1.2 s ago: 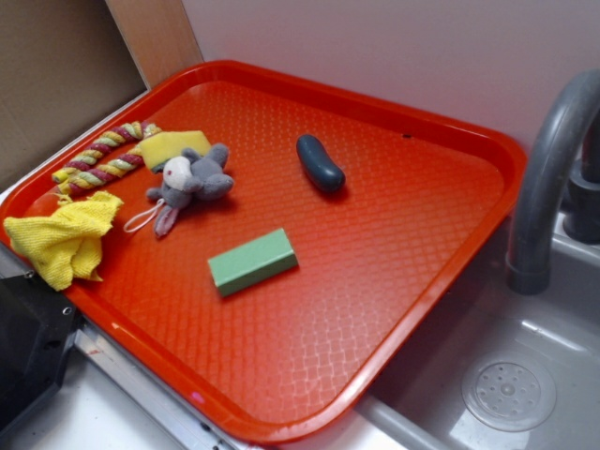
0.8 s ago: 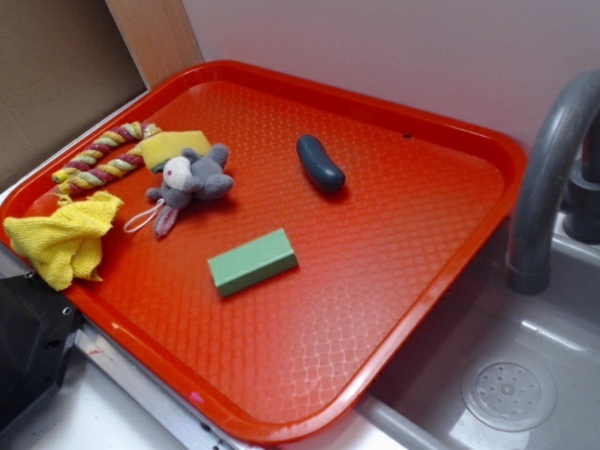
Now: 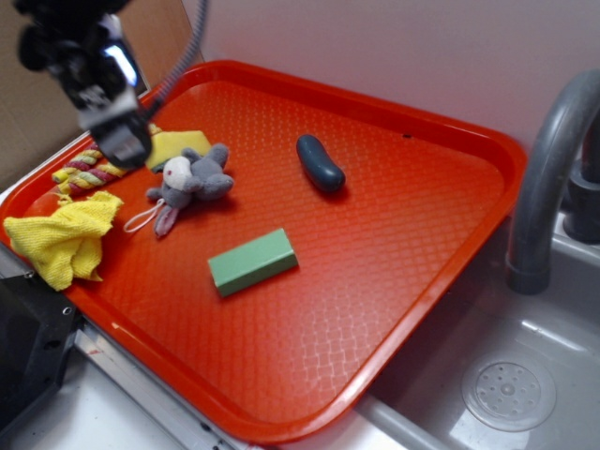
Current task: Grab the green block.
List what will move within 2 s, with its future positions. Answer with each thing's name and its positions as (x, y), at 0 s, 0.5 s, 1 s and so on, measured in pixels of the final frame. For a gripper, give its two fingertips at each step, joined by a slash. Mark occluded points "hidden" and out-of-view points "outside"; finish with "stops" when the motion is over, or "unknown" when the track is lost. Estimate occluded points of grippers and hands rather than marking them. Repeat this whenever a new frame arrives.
robot's right gripper: (142, 80)/(154, 131) (203, 148)/(213, 206) (237, 202)/(249, 259) (252, 242)/(258, 303) (255, 249)/(263, 296)

